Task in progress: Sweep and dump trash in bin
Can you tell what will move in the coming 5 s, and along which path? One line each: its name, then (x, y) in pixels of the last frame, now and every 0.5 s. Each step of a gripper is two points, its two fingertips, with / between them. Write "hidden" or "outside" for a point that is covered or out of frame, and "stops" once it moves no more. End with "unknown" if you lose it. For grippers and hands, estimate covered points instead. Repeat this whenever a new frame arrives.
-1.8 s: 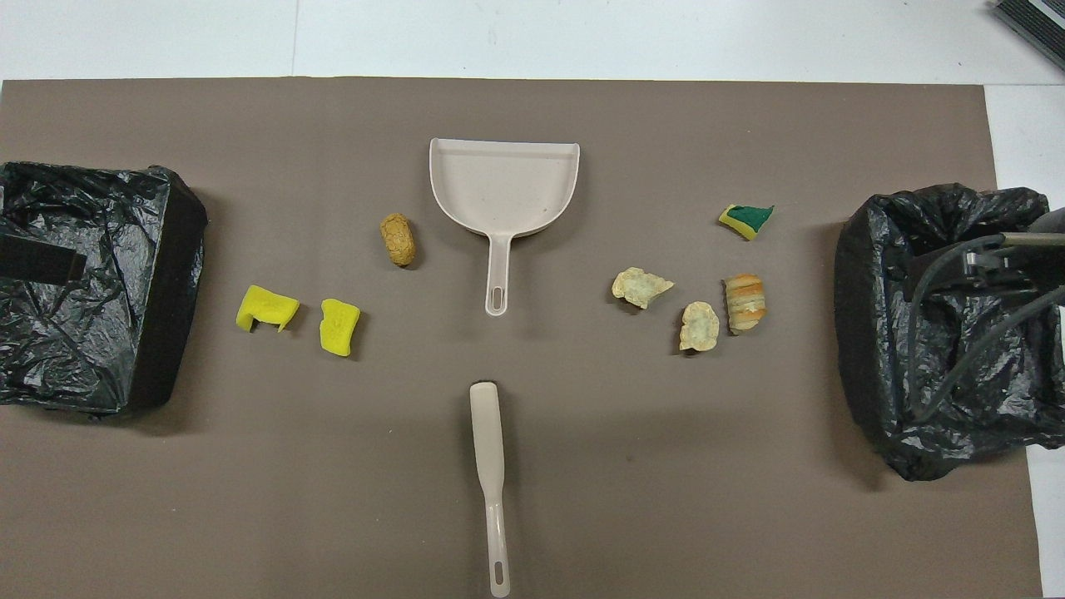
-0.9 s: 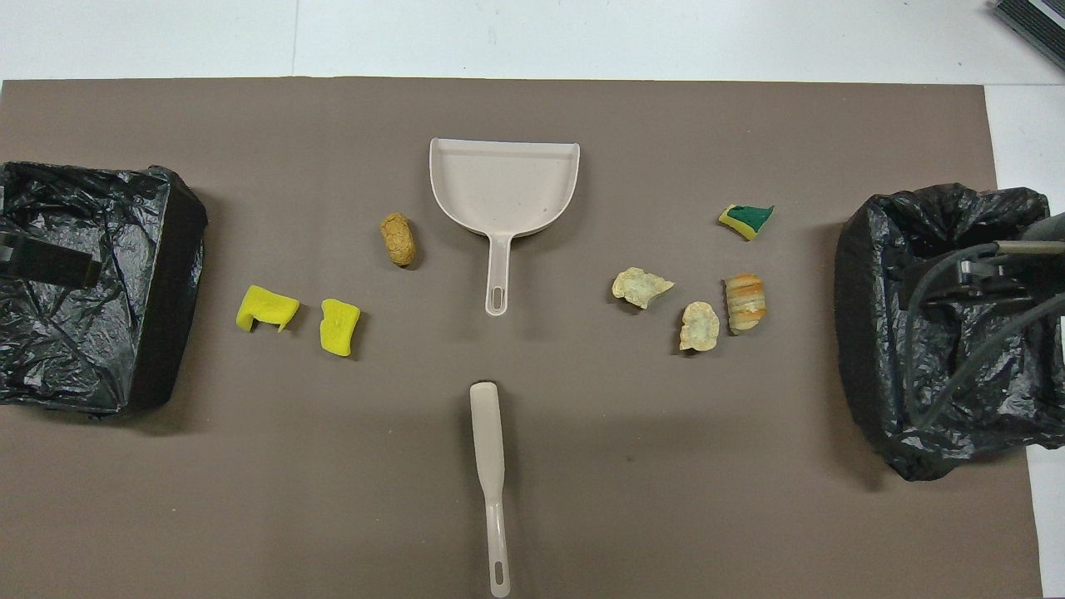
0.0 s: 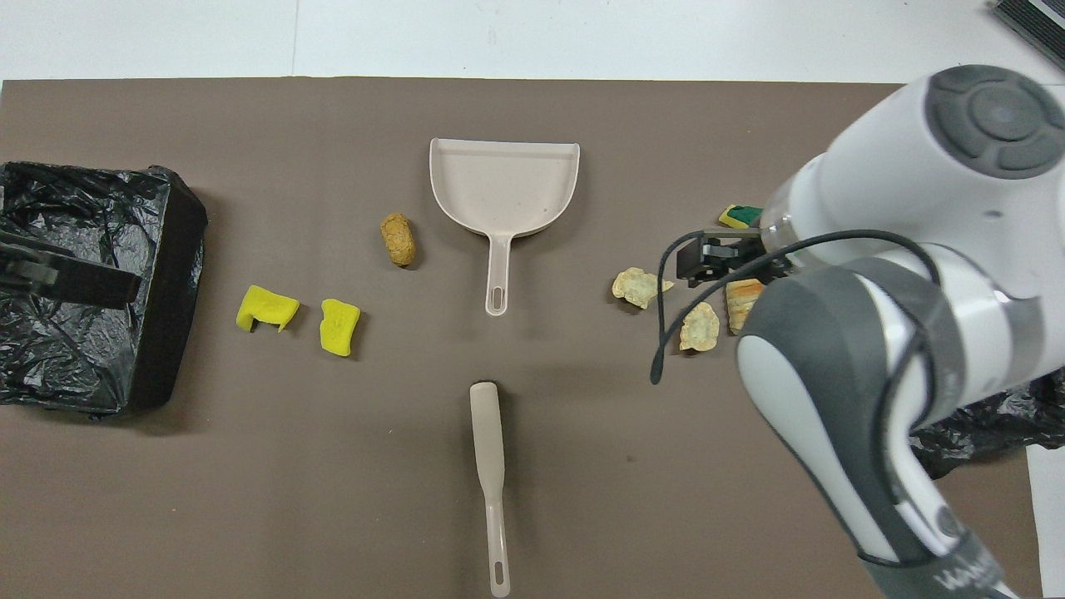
beige dustpan: (504, 203) (504, 203) (504, 203) (504, 203) (504, 203) (518, 190) (555, 166) (590, 163) (571, 233) (551, 284) (547, 295)
beige hand brush: (491, 486) (491, 486) (491, 486) (491, 486) (491, 486) (491, 486) (477, 466) (406, 413) (274, 359) (225, 356) (256, 371)
notched yellow sponge piece: (266, 308) (266, 308) (266, 308) (266, 308) (266, 308) (266, 308) (266, 308) (266, 308) (266, 308) (266, 308) (291, 308)
robot's left gripper: (124, 289)/(17, 261) (274, 371)/(179, 336) (368, 477)/(286, 446) (445, 527)/(370, 504) (512, 543)/(442, 529) (527, 547)/(472, 540) (502, 528)/(483, 527) (425, 467)/(404, 470) (293, 407)/(271, 412) (234, 405)/(212, 409) (260, 418)/(239, 422)
robot's right gripper: (774, 283)/(695, 278) (642, 271)/(573, 268) (564, 253)/(501, 248) (539, 270)/(479, 268) (526, 270)/(489, 270) (523, 259)/(503, 258) (576, 221)/(555, 223) (664, 213)/(646, 223) (656, 257)/(646, 275) (625, 282)/(623, 302) (622, 276)/(622, 296)

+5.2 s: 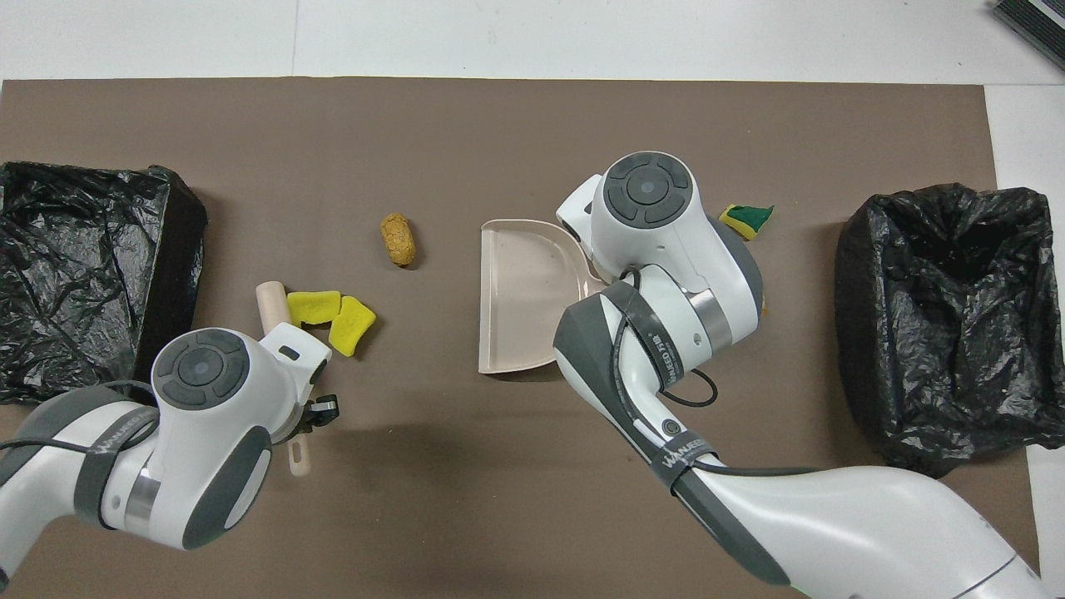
beige dustpan: (546, 296) (543, 298) (536, 301) (536, 301) (536, 301) (536, 301) (536, 301) (536, 301) (539, 299) (559, 278) (598, 235)
beige hand brush: (285, 378) (363, 372) (429, 364) (498, 375) (412, 316) (326, 267) (339, 284) (419, 334) (465, 354) (444, 352) (404, 358)
notched yellow sponge piece: (313, 308) (383, 297) (443, 279) (511, 258) (511, 258) (511, 258) (511, 258) (521, 263) (547, 273) (569, 254) (615, 214)
yellow sponge piece: (351, 324) (408, 327) (468, 324) (526, 319) (526, 319) (526, 319) (526, 319) (529, 322) (538, 327) (556, 311) (598, 275)
brown nugget: (398, 240) (398, 240) (398, 240) (398, 240) (398, 240) (398, 240) (416, 246) (463, 266) (513, 293) (532, 273) (574, 232)
robot's left gripper: (305, 425)/(286, 429) (390, 414)/(373, 420) (458, 407)/(441, 413) (521, 423)/(503, 427) (418, 368)/(399, 369) (301, 310)/(282, 308) (327, 332)/(309, 329) (424, 389)/(406, 386) (482, 413)/(464, 410) (431, 392)/(412, 390) (400, 410)/(379, 409)
robot's right gripper: (622, 277)/(622, 297) (620, 279)/(621, 299) (614, 282)/(615, 301) (614, 282)/(615, 301) (614, 281)/(615, 301) (614, 281)/(615, 301) (614, 281)/(615, 301) (614, 281)/(614, 301) (615, 281)/(615, 301) (639, 264)/(639, 283) (691, 228)/(690, 250)

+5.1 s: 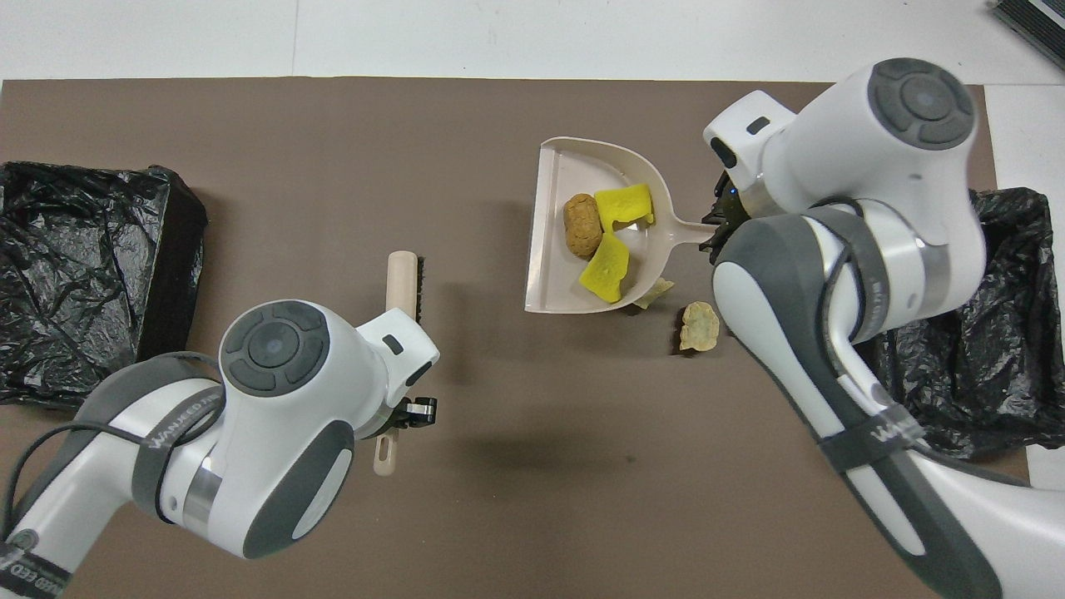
beige dustpan: (606, 226) (747, 194) (891, 215) (1022, 269) (1048, 316) (1052, 349) (1063, 366) (1063, 381) (1063, 385) (966, 376) (849, 344)
beige hand brush: (396, 359) (459, 459) (478, 494) stops
notched yellow sponge piece: (624, 206) (766, 174) (907, 197) (1044, 246) (1057, 290) (1054, 318) (1057, 334) (1033, 344) (998, 329) (1003, 329) hidden
yellow sponge piece: (606, 268) (743, 241) (883, 263) (1026, 311) (1051, 353) (1046, 381) (1035, 394) (1001, 402) (998, 384) (998, 384) hidden
brown nugget: (582, 225) (719, 192) (860, 213) (997, 265) (1013, 308) (966, 335) (916, 343) (910, 346) (910, 346) hidden (910, 346)
robot's left gripper: (403, 420)/(383, 419) (467, 513)/(447, 514) (487, 553)/(468, 553) (504, 540)/(454, 541) (445, 411)/(373, 397) (277, 323)/(186, 300) (147, 301)/(43, 276) (112, 271)/(10, 248) (78, 267)/outside (72, 274)/outside (72, 275)/outside
robot's right gripper: (711, 223)/(709, 245) (858, 199)/(855, 223) (1017, 222)/(1014, 246) outside outside outside outside outside outside outside (982, 357)/(976, 383)

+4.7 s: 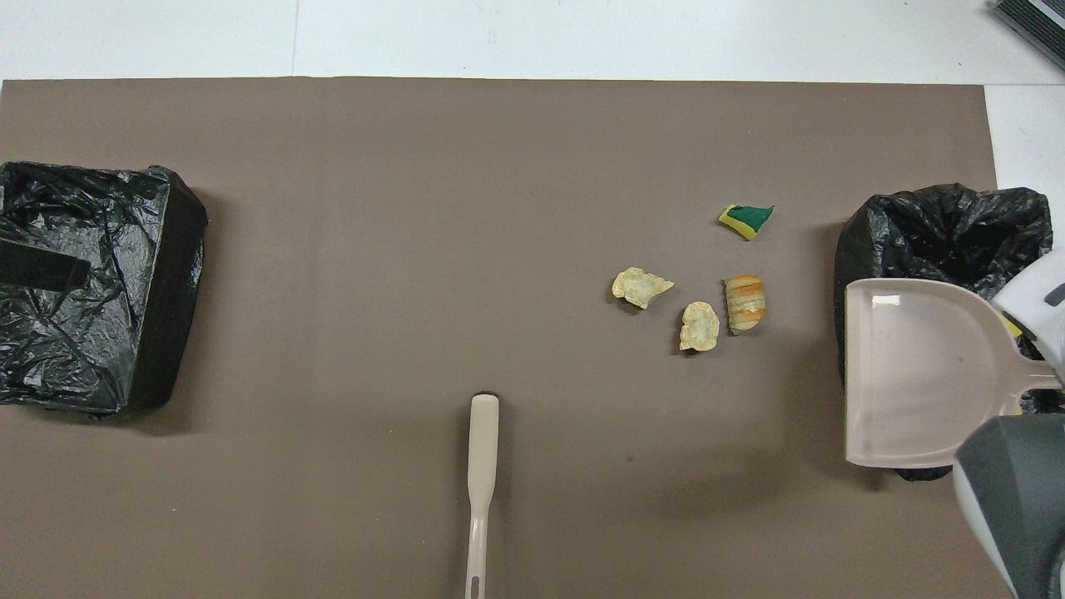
beige dustpan: (932, 373) (813, 331) (705, 289) (598, 259) (522, 241) (504, 238) stops
robot's left gripper: (72, 274)/outside (72, 275)/outside (72, 275)/outside (72, 275)/outside (73, 277)/outside (72, 275)/outside (101, 260)/outside (302, 236)/(222, 205) (456, 265)/(389, 244) (497, 286)/(436, 269) (512, 310)/(453, 294)
robot's right gripper: outside (935, 358)/(926, 382) (780, 354)/(761, 368) (625, 327)/(604, 329) (507, 325)/(488, 322) (524, 299)/(471, 294) (526, 347)/(459, 345) (529, 471)/(459, 473) (518, 539)/(451, 541) (508, 530)/(457, 531) (490, 533)/(471, 533)

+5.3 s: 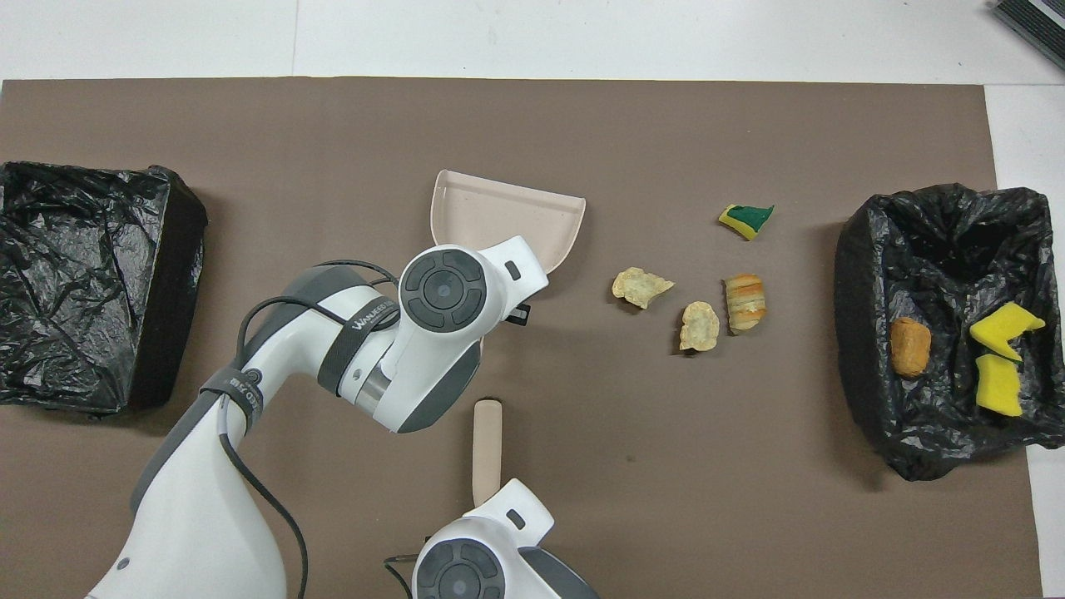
beige dustpan: (504, 240) (491, 234) (463, 244) (437, 255) (447, 278) (453, 286) (454, 291) stops
beige hand brush: (486, 503) (537, 485) (638, 433) (737, 382) (783, 372) (760, 366) (673, 357) (566, 353) (587, 335) (707, 284) (796, 254)
pale crumpled chip: (641, 288) (641, 288) (641, 288) (641, 288) (641, 288) (639, 288) (599, 294) (501, 310) (454, 311) stops
pale oval chip: (699, 326) (699, 326) (699, 326) (699, 326) (699, 326) (687, 329) (631, 336) (533, 340) (494, 343) stops
striped bread piece: (745, 303) (745, 303) (745, 303) (745, 303) (745, 303) (721, 299) (642, 293) (532, 290) (494, 296) stops
robot's left gripper: (497, 307)/(467, 299) (477, 296)/(458, 290) (398, 284)/(381, 270) (367, 294)/(358, 275) (377, 311)/(370, 291) (376, 311)/(371, 291) (379, 322)/(375, 302) stops
robot's right gripper: (495, 539)/(478, 539) (543, 528)/(524, 525) (637, 457)/(618, 452) (739, 413)/(721, 408) (804, 395)/(786, 393) (765, 395)/(748, 393) (687, 379)/(670, 378) (575, 384)/(559, 385) (584, 375)/(568, 378) (731, 306)/(713, 309) (829, 278)/(811, 281)

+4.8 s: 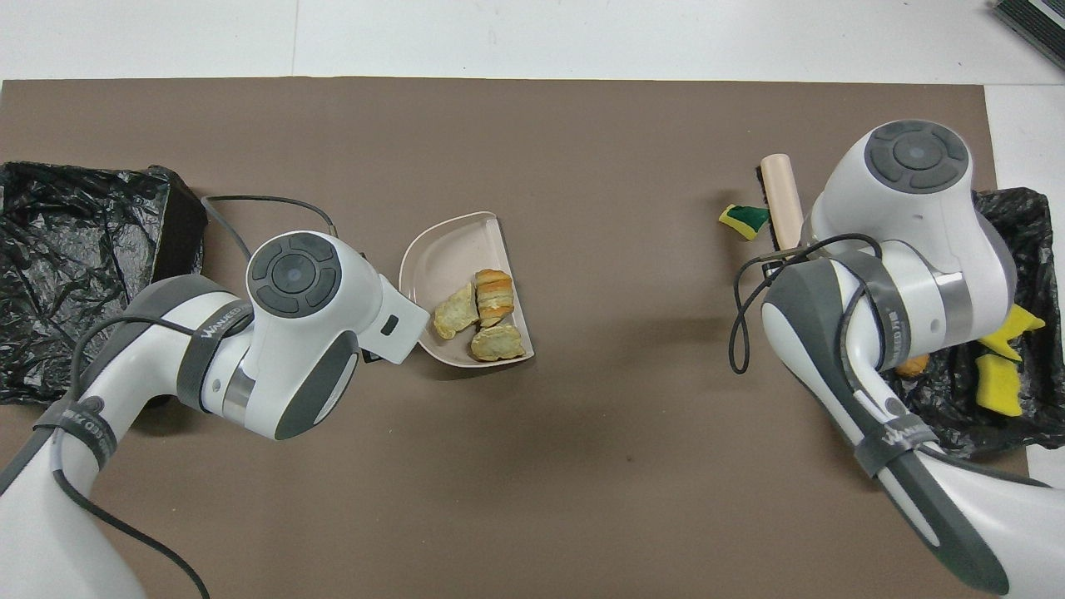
beige dustpan: (456, 295) (453, 295) (447, 291) (446, 291) (446, 291) (423, 289) (377, 283) (215, 272) (43, 263) (0, 276) (0, 286)
beige hand brush: (794, 255) (800, 253) (687, 265) (565, 298) (505, 329) (555, 320) (562, 339) (495, 429) (476, 474) stops
pale crumpled chip: (454, 311) (453, 311) (448, 310) (447, 309) (426, 303) (403, 298) (359, 289) (189, 279) (13, 278) hidden (20, 303)
pale oval chip: (498, 343) (496, 343) (491, 339) (488, 339) (459, 336) (433, 337) (386, 335) (221, 328) (44, 329) (0, 343) (45, 357)
striped bread piece: (494, 296) (493, 296) (488, 293) (485, 291) (431, 261) (414, 258) (377, 252) (208, 236) (30, 225) hidden (48, 268)
green and yellow sponge piece: (745, 220) (745, 220) (655, 253) (531, 279) (468, 261) (456, 261) (422, 258) (255, 242) (68, 231) (9, 251) (90, 266)
robot's left gripper: (379, 323)/(374, 303) (377, 322)/(372, 302) (372, 322)/(367, 302) (372, 323)/(366, 304) (371, 324)/(365, 304) (355, 317)/(351, 297) (290, 300)/(289, 278) (93, 290)/(92, 265) outside outside outside
robot's right gripper: (809, 284)/(791, 287) (816, 274)/(800, 277) (705, 289)/(689, 293) (574, 329)/(559, 330) (518, 359)/(503, 360) (579, 332)/(563, 333) (576, 369)/(559, 370) (499, 470)/(482, 471) (488, 505)/(466, 507) (534, 473)/(465, 472) (680, 376)/(602, 385)

